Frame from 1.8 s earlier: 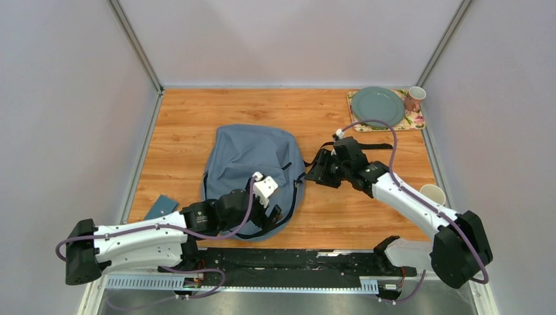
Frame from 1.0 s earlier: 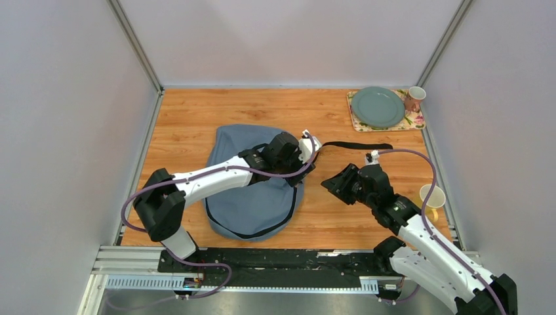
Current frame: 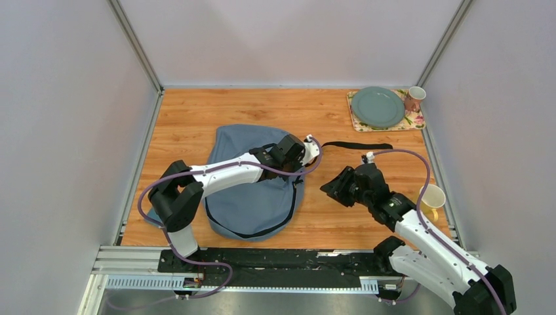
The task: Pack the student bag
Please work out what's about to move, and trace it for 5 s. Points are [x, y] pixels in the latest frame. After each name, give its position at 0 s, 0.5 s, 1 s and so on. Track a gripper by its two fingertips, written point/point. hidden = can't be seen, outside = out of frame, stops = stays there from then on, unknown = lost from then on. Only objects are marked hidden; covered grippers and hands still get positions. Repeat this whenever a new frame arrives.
blue-grey backpack: [255, 181] [254, 181] [253, 181] [254, 181] [263, 181] [278, 180] [287, 179] stops
robot's left gripper: [288, 168]/[288, 168] [280, 160]/[280, 160] [278, 159]/[278, 159] [275, 161]/[275, 161] [239, 153]/[239, 153] [246, 154]/[252, 155] [209, 161]/[227, 159] [170, 185]/[185, 171] [149, 213]/[160, 194] [144, 227]/[152, 206] [158, 215]/[164, 202]
robot's right gripper: [321, 188]/[327, 192] [300, 180]/[305, 184] [279, 166]/[285, 171] [278, 176]/[278, 176] [294, 172]/[294, 172] [315, 165]/[315, 165] [311, 159]/[321, 163] [269, 159]/[279, 159] [240, 173]/[250, 171] [240, 178]/[251, 176] [240, 180]/[250, 177]

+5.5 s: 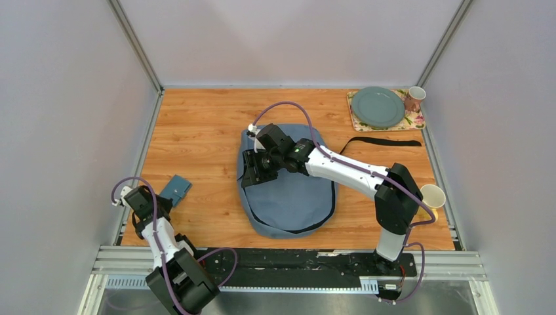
small teal wallet: [175, 191] [194, 182] [205, 176] [208, 164] [213, 169] [220, 179] [222, 183] [222, 183] [224, 181] [229, 174] [229, 170]
robot's left gripper: [168, 203]/[168, 203] [184, 188]/[184, 188] [196, 175]/[196, 175] [200, 165]/[200, 165] [200, 151]/[200, 151] [208, 145]/[208, 145] [201, 179]/[209, 169] [208, 203]/[214, 189] [214, 194]/[219, 182] [220, 182]/[222, 178] [221, 178]/[221, 178]
robot's right gripper: [243, 185]/[253, 182] [251, 185]/[261, 182] [254, 178]/[264, 176] [259, 179]/[269, 178] [267, 177]/[277, 176] [261, 169]/[275, 172] [261, 173]/[276, 175] [258, 178]/[274, 179] stops

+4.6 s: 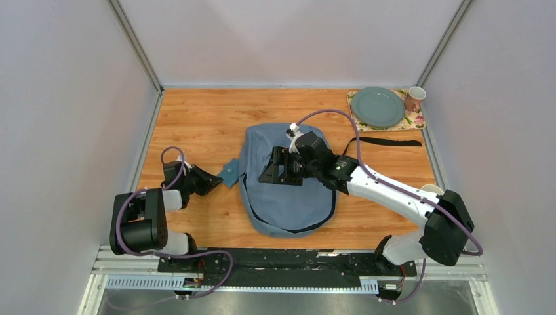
small teal wallet: [230, 173] [228, 169] [225, 155] [229, 140] [239, 137] [244, 137] [247, 138] [255, 144] [290, 152] [329, 163] [347, 180]
robot's left gripper: [221, 180]/[221, 179] [220, 176]/[220, 176] [213, 162]/[213, 162] [216, 142]/[216, 142] [228, 143]/[228, 143] [229, 144]/[229, 144] [231, 145]/[231, 145] [234, 147]/[234, 147] [233, 146]/[239, 143] [257, 137]/[270, 140] [287, 135]/[299, 145]
robot's right gripper: [260, 180]/[275, 181] [261, 181]/[277, 182] [261, 181]/[277, 182] [265, 171]/[281, 173] [257, 158]/[268, 163] [252, 146]/[259, 152] [248, 144]/[250, 147] [247, 141]/[247, 142] [282, 153]/[283, 153] [330, 167]/[331, 167] [342, 183]/[343, 183]

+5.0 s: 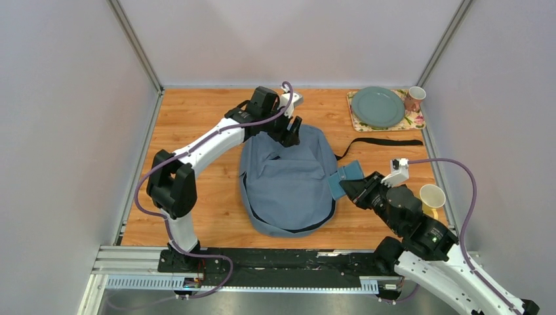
small teal wallet: [347, 180] [346, 181] [345, 183] [343, 185] [341, 185] [339, 184] [333, 184] [304, 179] [289, 182] [283, 186] [284, 183]
robot's left gripper: [287, 134]/[299, 143] [290, 149]/[302, 161] [281, 143]/[293, 156] [275, 140]/[283, 155] [279, 154]/[284, 170] [285, 166]/[288, 175] [283, 163]/[283, 163] [287, 161]/[287, 161] [281, 165]/[281, 165] stops
robot's right gripper: [341, 183]/[342, 183] [340, 185]/[341, 186] [340, 186]/[341, 186] [338, 187]/[339, 188] [336, 188]/[337, 189] [333, 187]/[334, 187] [332, 188]/[334, 188] [301, 182]/[302, 182] [286, 180]/[286, 181] [283, 189]/[284, 190] [283, 179]/[283, 180]

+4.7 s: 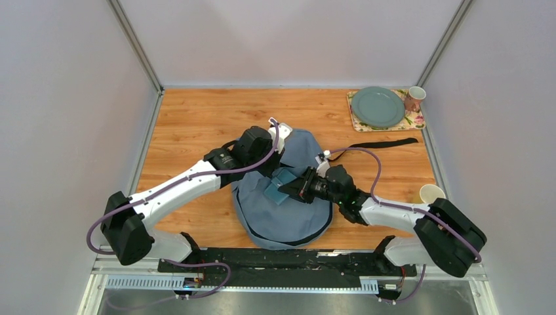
small teal wallet: [281, 186] [287, 180] [290, 174] [289, 171] [288, 170] [291, 164] hidden hidden [283, 159] stops
robot's left gripper: [280, 166]/[280, 166] [281, 171]/[281, 171] [281, 171]/[281, 171] [275, 168]/[275, 168] [274, 166]/[274, 166] [269, 164]/[270, 165] [266, 167]/[272, 172] [243, 158]/[255, 165] [239, 164]/[252, 170] [237, 167]/[250, 173] [235, 174]/[247, 179]
robot's right gripper: [279, 188]/[280, 189] [288, 175]/[288, 176] [288, 170]/[288, 171] [284, 166]/[284, 167] [285, 165]/[285, 166] [294, 159]/[294, 160] [281, 158]/[281, 159] [271, 160]/[274, 163] [280, 169]/[284, 173] [270, 160]/[270, 160] [283, 171]/[283, 171]

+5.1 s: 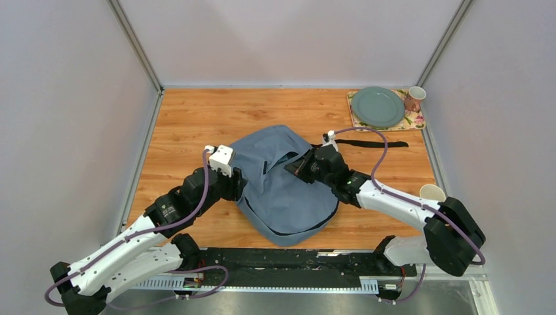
robot's left gripper: [234, 175]/[247, 180] [232, 177]/[246, 181] [231, 189]/[250, 192] [237, 189]/[256, 189] [246, 194]/[260, 193] [251, 192]/[251, 192] [242, 187]/[242, 187] stops
robot's right gripper: [286, 167]/[286, 167] [275, 158]/[275, 158] [288, 159]/[292, 161] [307, 155]/[320, 161] [303, 156]/[310, 159] [305, 162]/[305, 162] [313, 170]/[313, 170] [321, 156]/[321, 156] [278, 161]/[278, 161] [283, 169]/[284, 169] [265, 171]/[270, 171]

